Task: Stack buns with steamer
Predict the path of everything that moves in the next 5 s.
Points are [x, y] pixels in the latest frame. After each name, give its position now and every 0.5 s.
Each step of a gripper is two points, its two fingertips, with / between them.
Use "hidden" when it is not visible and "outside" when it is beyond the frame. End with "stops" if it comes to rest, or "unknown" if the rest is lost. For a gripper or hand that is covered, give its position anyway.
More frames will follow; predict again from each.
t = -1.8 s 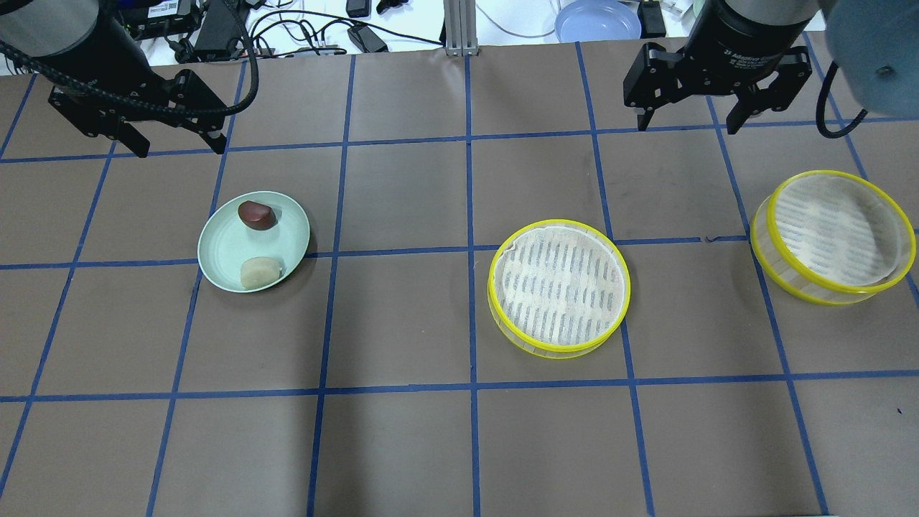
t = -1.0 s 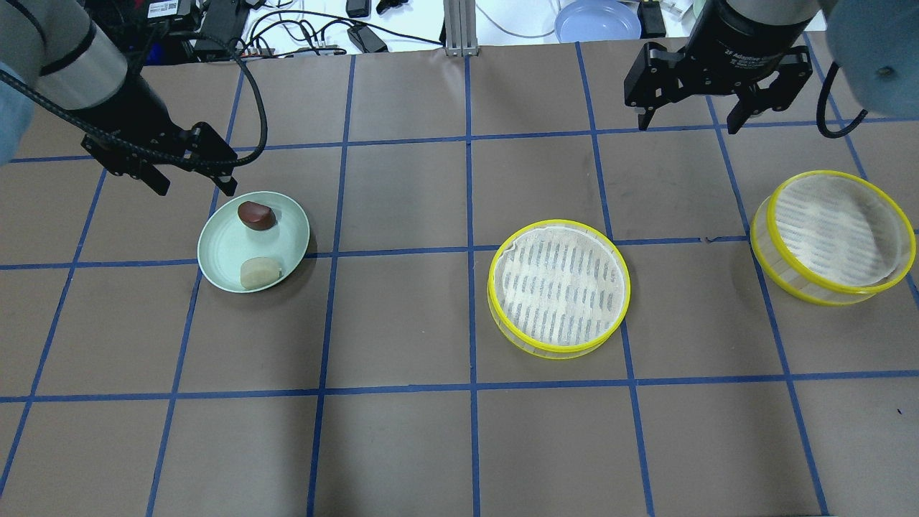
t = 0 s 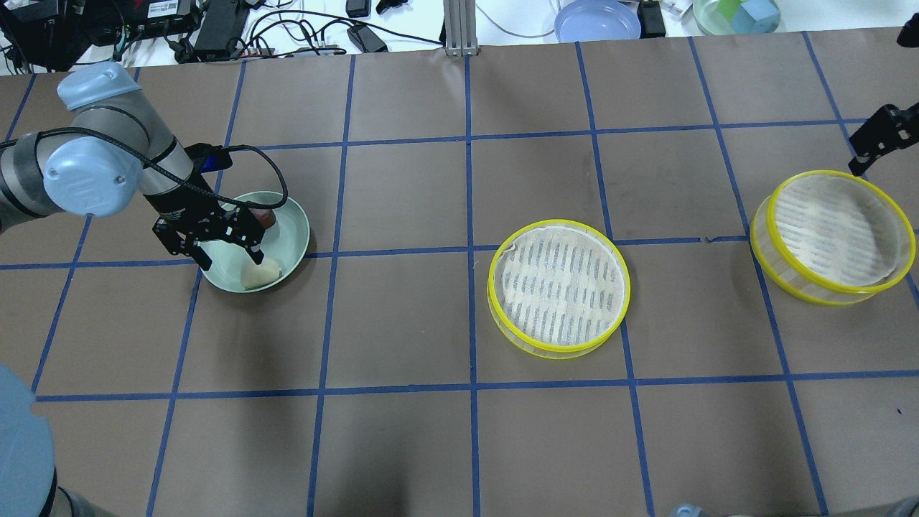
white bun: [260, 271] [260, 271] [255, 263] [263, 233] [352, 201] [475, 237] [538, 297] [537, 307] [537, 307] hidden hidden
yellow-rimmed steamer tray: [833, 237] [833, 237] [835, 238] [841, 238] [849, 221] [817, 203] [768, 193] [726, 199] [647, 221] [571, 252] [562, 263]
robot's left gripper: [211, 267]/[259, 261] [225, 277]/[269, 269] [246, 281]/[258, 279] [235, 233]/[241, 232] [346, 207]/[350, 206] [491, 243]/[495, 242] [540, 302]/[543, 301] [525, 294]/[559, 280] [422, 230]/[480, 214] [299, 185]/[360, 178] [189, 170]/[246, 176]
robot's right gripper: [853, 170]/outside [868, 210]/[918, 200] [877, 226]/[905, 219] [898, 221]/[902, 220] outside [886, 186]/[891, 185] [839, 183]/[844, 182] [798, 192]/[804, 192] [715, 218]/[721, 218] [634, 247]/[639, 246] [629, 260]/[634, 259]

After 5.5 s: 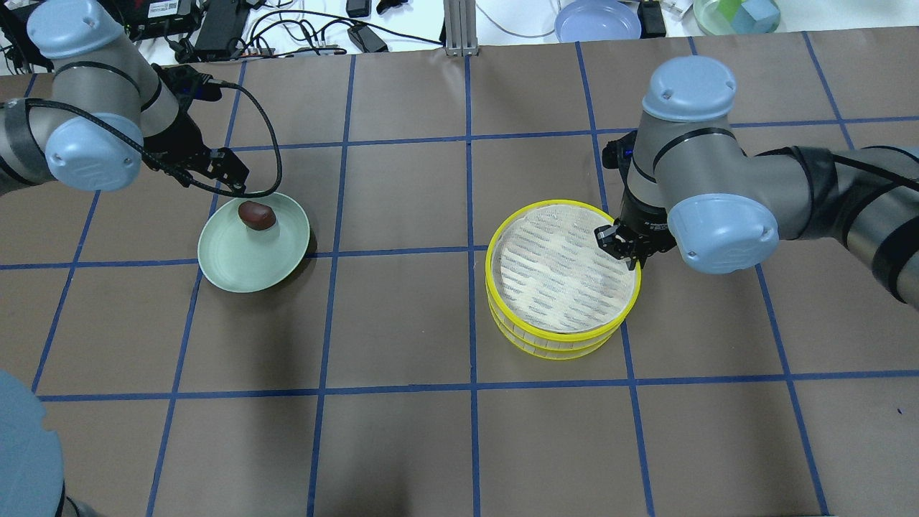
brown bun: [257, 215] [257, 215] [257, 215] [253, 211] [256, 197] [281, 188] [360, 199] [435, 210] [464, 234] [494, 257] [523, 280]
robot's left gripper: [191, 184]/[240, 192] [222, 201]/[264, 208] [237, 219]/[273, 225] [247, 219]/[262, 221] [252, 205]/[261, 205] [258, 182]/[266, 182] [319, 175]/[328, 174] [437, 217]/[447, 216] [514, 265]/[523, 265] [508, 281]/[543, 282] [474, 247]/[537, 248]
robot's right gripper: [630, 266]/[635, 266] [633, 265]/[638, 264] [635, 266]/[640, 265] [620, 251]/[659, 246] [637, 156]/[711, 148] [652, 94]/[739, 96] [653, 104]/[740, 106] stops

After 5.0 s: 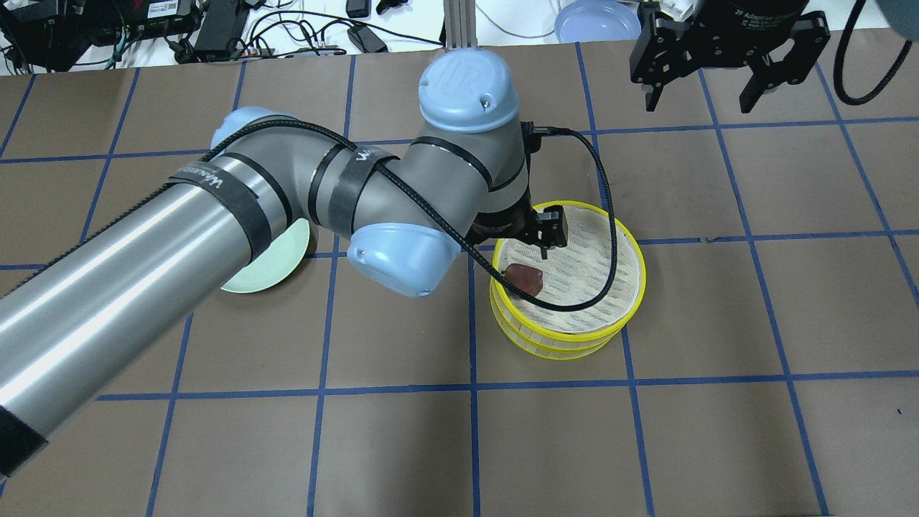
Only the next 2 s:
robot's left gripper: [477, 250]/[540, 251] [382, 174]/[449, 170] [250, 138]/[320, 133] [183, 141]/[257, 136] [178, 143]/[252, 138]

